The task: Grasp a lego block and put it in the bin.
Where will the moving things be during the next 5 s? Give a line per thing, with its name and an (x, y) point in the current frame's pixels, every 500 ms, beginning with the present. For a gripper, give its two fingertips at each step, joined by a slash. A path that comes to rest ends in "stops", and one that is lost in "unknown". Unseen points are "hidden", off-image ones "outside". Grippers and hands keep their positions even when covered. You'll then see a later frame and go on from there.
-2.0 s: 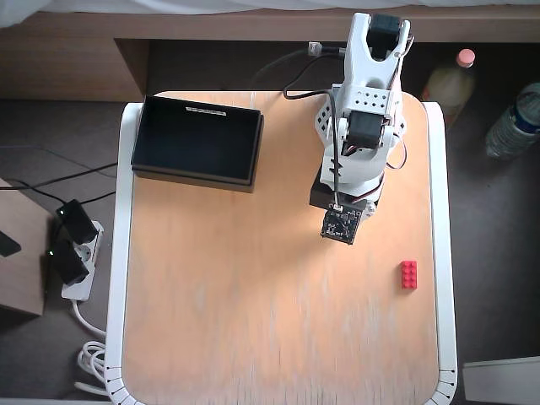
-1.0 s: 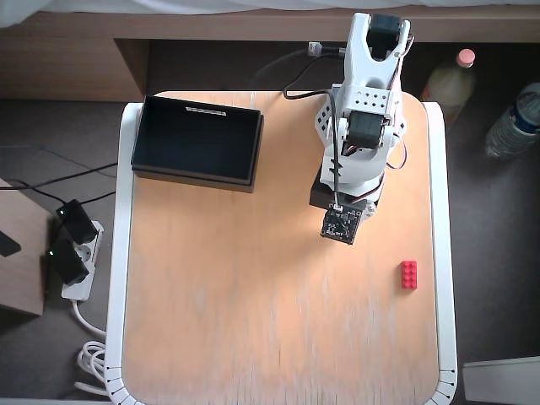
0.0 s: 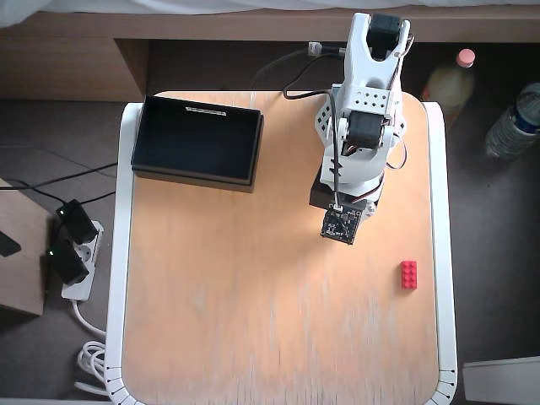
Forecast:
white robot gripper: (335, 222)/(345, 225) (335, 222)/(345, 225) (332, 223)/(344, 225) (338, 220)/(350, 223) (353, 229)/(369, 231) (367, 244)/(389, 244) (378, 257)/(404, 257) (385, 265)/(413, 263) (389, 269)/(417, 266) (394, 273)/(422, 269) (397, 274)/(419, 271)

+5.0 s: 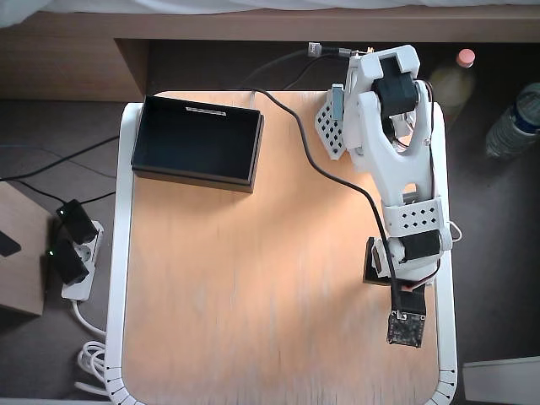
red lego block: (409, 275) (408, 275) hidden hidden hidden hidden hidden (205, 141) (195, 143) (187, 146) (187, 158)
white robot gripper: (397, 274)/(419, 271) (399, 274)/(416, 272) (378, 266)/(395, 266) (356, 258)/(374, 260) (335, 251)/(353, 255) (286, 205)/(297, 214) (237, 160)/(241, 174) (204, 133)/(204, 150) (195, 134)/(195, 151) (187, 136)/(187, 153) (185, 139)/(187, 158)

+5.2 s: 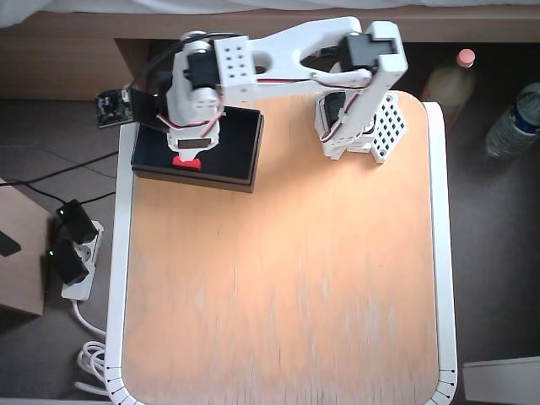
white robot gripper: (185, 140)/(186, 160) (211, 202)/(220, 213) (291, 241)/(302, 245) (325, 240)/(336, 241) (331, 241)/(342, 243) (337, 243)/(348, 244) (339, 241)/(350, 243) (341, 238)/(351, 241) stops

